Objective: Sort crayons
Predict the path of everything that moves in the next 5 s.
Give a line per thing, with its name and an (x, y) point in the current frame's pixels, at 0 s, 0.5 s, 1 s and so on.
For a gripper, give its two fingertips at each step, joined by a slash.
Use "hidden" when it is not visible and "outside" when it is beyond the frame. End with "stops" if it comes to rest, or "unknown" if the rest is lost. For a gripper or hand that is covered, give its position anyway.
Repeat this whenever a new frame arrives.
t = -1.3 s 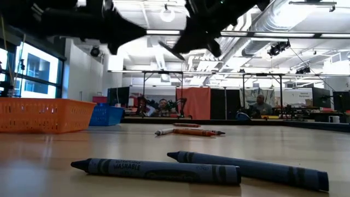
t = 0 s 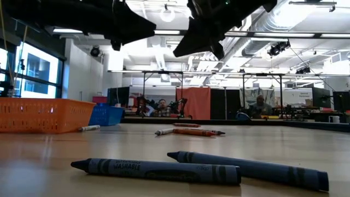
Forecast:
dark crayon with pale wrapper: (89, 128) (89, 128) (89, 128) (89, 128) (89, 128) (89, 128) (89, 128) (89, 128) (89, 128) (101, 125) (124, 94)
orange plastic basket: (45, 115) (45, 115) (45, 115) (45, 115) (45, 115) (45, 115) (45, 115) (44, 115) (40, 115) stops
robot's left gripper: (154, 32)/(156, 26) (155, 31)/(155, 22) (153, 43)/(154, 34) (131, 80)/(136, 75) (111, 100)/(117, 99) (93, 120)/(99, 120) (93, 120)/(101, 118) (88, 131)/(95, 132) (100, 127)/(101, 127) (120, 121)/(120, 121) (140, 86)/(140, 86)
robot's right gripper: (174, 56)/(175, 56) (180, 66)/(180, 66) (189, 84)/(190, 87) (203, 98)/(208, 103) (205, 99)/(209, 103) (205, 99)/(208, 103) (205, 99)/(209, 103) (206, 99)/(209, 103) (207, 99)/(209, 103) (208, 100)/(211, 104) (210, 101)/(213, 105)

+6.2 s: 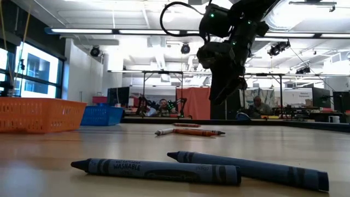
brown crayon with pale wrapper: (165, 132) (165, 132) (165, 132) (165, 132) (165, 132) (165, 132) (165, 132) (165, 132) (165, 132) (164, 132) (158, 131)
robot's left gripper: outside outside outside outside (89, 27)/(89, 26) (153, 67)/(156, 67) (162, 86)/(163, 87) (164, 106)/(166, 107) (166, 110)/(172, 108) (164, 131)/(171, 129) (151, 136)/(156, 137)
robot's right gripper: (212, 102)/(217, 106) (213, 102)/(218, 106) (214, 101)/(219, 106) (216, 102)/(221, 107) (224, 107)/(228, 109) (246, 112)/(247, 113) (247, 80)/(250, 82) (255, 59)/(259, 61) (256, 59)/(260, 61) (259, 60)/(262, 62) (259, 60)/(262, 62)

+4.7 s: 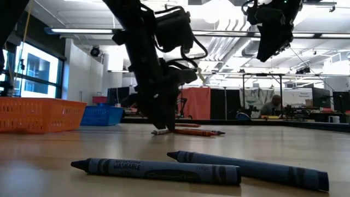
brown crayon with pale wrapper: (162, 131) (155, 131) (154, 131) (153, 73) hidden hidden hidden hidden hidden hidden hidden
orange crayon: (195, 132) (195, 132) (195, 132) (194, 135) (187, 137) (184, 138) (187, 137) (190, 136) (194, 135) (196, 134) (199, 134)
robot's left gripper: (159, 136)/(166, 135) (149, 139)/(152, 139) (155, 135)/(155, 135) (157, 75)/(157, 75) outside outside outside outside outside (122, 73)/(118, 73) (174, 96)/(174, 96)
robot's right gripper: (259, 60)/(262, 62) (259, 60)/(262, 62) (259, 60)/(262, 62) (257, 59)/(261, 62) (249, 55)/(253, 58) (241, 51)/(246, 55) (240, 50)/(246, 55) (240, 50)/(246, 55) (241, 51)/(246, 55) (250, 55)/(255, 59) (251, 55)/(256, 59)

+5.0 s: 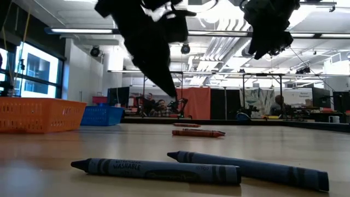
orange crayon: (199, 134) (200, 133) (201, 133) (202, 132) (200, 127) (194, 113) (174, 99) (101, 86) (41, 76) (35, 80) hidden
robot's left gripper: (174, 96)/(174, 96) (184, 115)/(184, 116) (190, 114)/(190, 114) (190, 131)/(190, 132) (180, 138)/(180, 138) (180, 133)/(180, 133) (161, 91)/(161, 91) (75, 64)/(75, 64) (18, 72)/(18, 72) (21, 74)/(21, 74) (21, 83)/(18, 83)

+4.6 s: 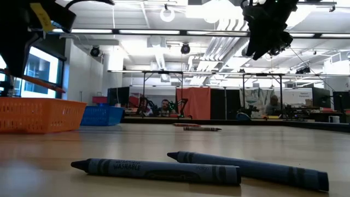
brown crayon with pale wrapper: (202, 129) (202, 129) (202, 129) (202, 129) (202, 129) (202, 129) (202, 129) (202, 129) (187, 125) (172, 120) (150, 100)
robot's left gripper: (20, 75)/(20, 75) (21, 86)/(19, 87) (59, 74)/(56, 75) (135, 72)/(135, 72) (167, 113)/(168, 114) (183, 112)/(184, 113) (196, 119)/(197, 120) (194, 122)/(195, 124) (189, 139)/(189, 141) (184, 140)/(184, 140) (143, 102)/(143, 102)
robot's right gripper: (248, 57)/(254, 60) (247, 56)/(254, 60) (246, 56)/(253, 59) (248, 55)/(254, 60) (250, 55)/(255, 59) (250, 55)/(255, 59) (252, 56)/(257, 60) (253, 56)/(258, 60) (253, 56)/(258, 60) (255, 57)/(260, 61) (256, 58)/(260, 61)

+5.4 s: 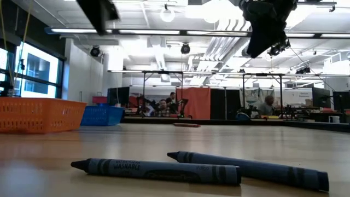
robot's left gripper: (101, 33)/(101, 33) outside outside outside outside outside (121, 62)/(118, 60) (169, 67)/(166, 63) (202, 61)/(201, 56) (182, 101)/(179, 95) (220, 97)/(220, 84)
robot's right gripper: (249, 55)/(252, 58) (245, 53)/(248, 56) (233, 45)/(237, 49) (236, 45)/(240, 50) (236, 45)/(240, 50) (236, 45)/(240, 50) (245, 50)/(249, 55) (264, 60)/(268, 63) (258, 62)/(262, 65) (267, 72)/(269, 73) (271, 76)/(274, 76)

